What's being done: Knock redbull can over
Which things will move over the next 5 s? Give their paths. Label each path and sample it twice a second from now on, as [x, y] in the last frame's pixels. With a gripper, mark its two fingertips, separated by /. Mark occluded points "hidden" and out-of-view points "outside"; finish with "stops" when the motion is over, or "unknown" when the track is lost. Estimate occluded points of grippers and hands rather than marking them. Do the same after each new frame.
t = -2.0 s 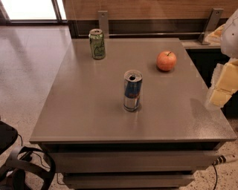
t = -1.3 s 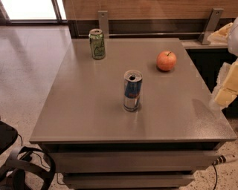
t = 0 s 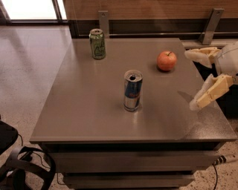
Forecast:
white robot gripper with yellow fingers: [192, 107]/[186, 54] [180, 108]/[175, 58] [169, 109]/[164, 63] [159, 110]/[158, 65] [152, 111]/[155, 67] [146, 110]/[151, 66] [137, 111]/[142, 66] [132, 102]/[137, 73] [128, 92]/[132, 79] [127, 92]/[131, 79] [126, 93]/[131, 80]

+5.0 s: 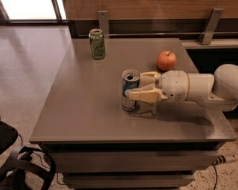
blue and silver Red Bull can: [131, 90] [134, 84] [138, 80] [144, 78] [151, 78] [154, 82] [155, 86] [152, 94] [149, 100] [147, 101] [147, 101]
white robot gripper with yellow fingers: [126, 93]/[131, 80] [128, 88]/[131, 74] [132, 84]/[134, 71] [136, 83]/[138, 70] [142, 84]/[144, 71] [145, 89]/[147, 73] [145, 93]/[147, 77] [143, 101]/[145, 84] [141, 108]/[143, 91] [139, 110]/[141, 93] [138, 111]/[141, 94]

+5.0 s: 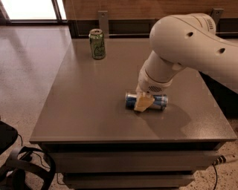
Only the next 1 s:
white robot gripper with yellow fingers: [138, 111]/[141, 94] [138, 111]/[142, 87] [140, 124]/[145, 79]

